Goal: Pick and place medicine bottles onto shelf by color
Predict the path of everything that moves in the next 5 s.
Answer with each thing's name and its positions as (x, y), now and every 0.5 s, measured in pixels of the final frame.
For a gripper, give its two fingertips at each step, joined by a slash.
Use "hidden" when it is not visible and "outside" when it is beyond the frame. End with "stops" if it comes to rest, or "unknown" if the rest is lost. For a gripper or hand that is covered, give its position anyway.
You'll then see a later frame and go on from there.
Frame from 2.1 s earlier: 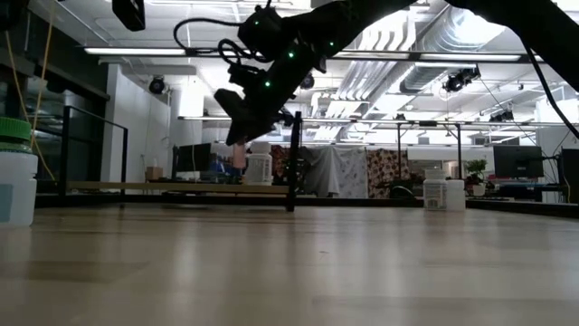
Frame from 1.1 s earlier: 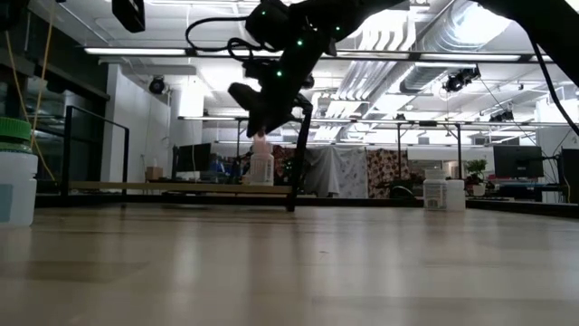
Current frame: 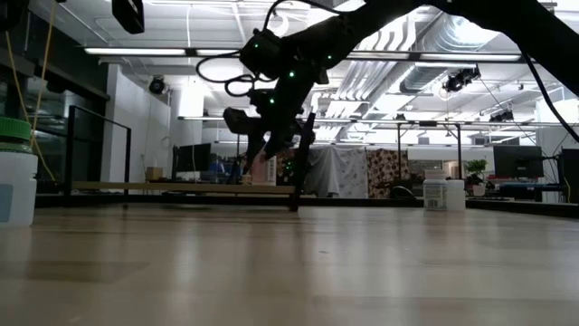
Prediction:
robot's right gripper: (250, 159)/(260, 160) (252, 164)/(262, 165) (252, 164)/(265, 163) (247, 160)/(267, 159) (242, 150)/(262, 149) (213, 135)/(231, 137) (263, 59)/(278, 60) (377, 80)/(391, 77) (418, 130)/(438, 130) (417, 155)/(435, 155) (425, 178)/(443, 174)

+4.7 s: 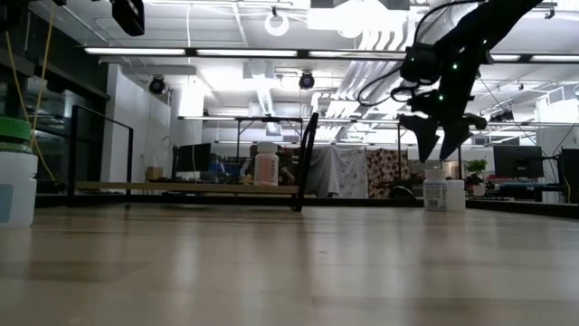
white bottle with blue barcode label: (435, 190) (437, 190) (437, 190) (421, 166) (387, 133) (309, 91) (274, 114) (277, 142) (281, 158) (279, 163) (280, 163)
small plain white bottle: (455, 196) (456, 196) (457, 196) (466, 196) stops
robot's right gripper: (422, 163)/(441, 160) (423, 183)/(441, 180) (424, 183)/(441, 180) (421, 171)/(433, 169) (389, 123)/(397, 127) (288, 48)/(295, 64) (263, 102)/(271, 104) (268, 136)/(276, 136) (270, 149)/(280, 149) (266, 148)/(278, 148) (266, 130)/(280, 130)

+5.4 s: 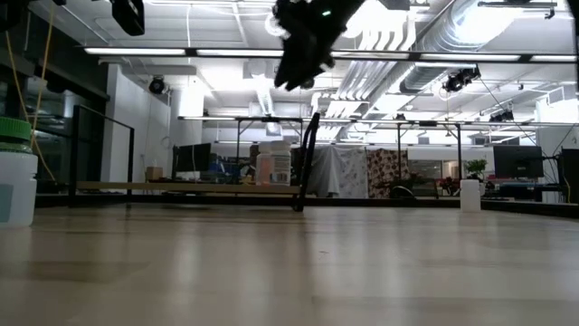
green bottle: (9, 169) (9, 169) (9, 169) (9, 169) (9, 169) (9, 169) (9, 169) (9, 169) (9, 170) (9, 170) (74, 132)
robot's left gripper: outside outside outside outside (216, 4)/outside (119, 59)/(118, 22) (38, 98)/(39, 79) (15, 116)/(8, 107) (9, 141)/(1, 140) (3, 141)/outside (19, 137)/(14, 135)
robot's right gripper: (278, 86)/(288, 90) (330, 15)/(335, 36) (336, 12)/(339, 33) (336, 12)/(339, 34) (336, 14)/(339, 35) (336, 16)/(339, 37) stops

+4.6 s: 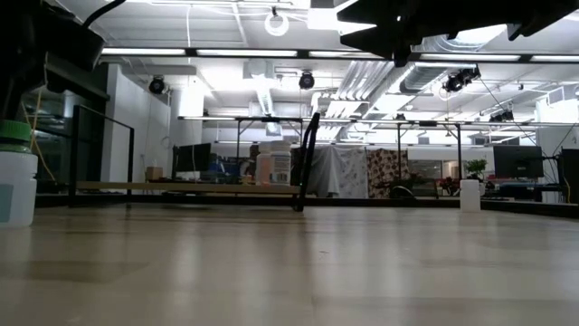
green bottle: (9, 170) (90, 122) (149, 102) (163, 130) (174, 152) (201, 155) (220, 155) (227, 157) (229, 159) stops
robot's left gripper: (4, 141)/outside (43, 127)/(39, 123) (163, 66)/(171, 61) (149, 115)/(160, 119) (173, 135)/(188, 136) (182, 141)/(198, 141) (214, 138)/(230, 135) (216, 145)/(232, 143) (219, 145)/(236, 144) (219, 140)/(239, 138) (228, 84)/(244, 77)
robot's right gripper: (336, 19)/(340, 40) (336, 19)/(340, 40) (336, 19)/(340, 40) (336, 19)/(340, 40) (334, 30)/(339, 50) stops

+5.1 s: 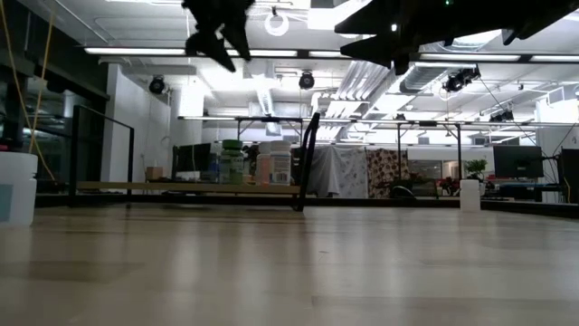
robot's left gripper: (233, 70)/(247, 61) (221, 3)/outside outside outside stops
robot's right gripper: (334, 30)/(339, 50) (334, 30)/(339, 50) (334, 30)/(339, 50) (334, 30)/(339, 50) (334, 30)/(340, 51) (388, 92)/(405, 96) (464, 166)/(493, 162) (456, 171)/(485, 170) (459, 182)/(488, 184) (456, 187)/(484, 188) (458, 188)/(485, 189)

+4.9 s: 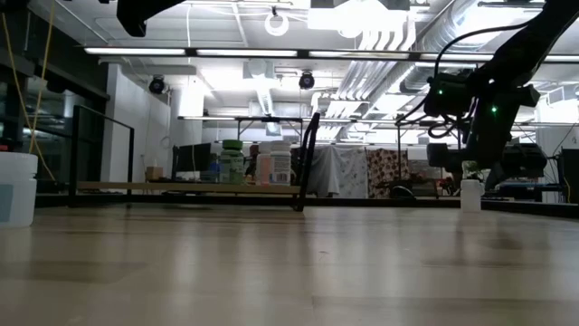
small plain white bottle: (470, 196) (473, 196) (451, 179) (408, 150) (346, 113) (246, 117) (230, 156) (235, 162) (240, 167) stops
robot's right gripper: (457, 187)/(485, 188) (464, 188)/(479, 189) (451, 179)/(464, 179) (396, 131)/(403, 137) (331, 96)/(337, 103) (234, 106)/(245, 107) (219, 145)/(231, 145) (230, 153)/(242, 154) (230, 156)/(246, 156) (229, 147)/(247, 147) (224, 120)/(239, 117)

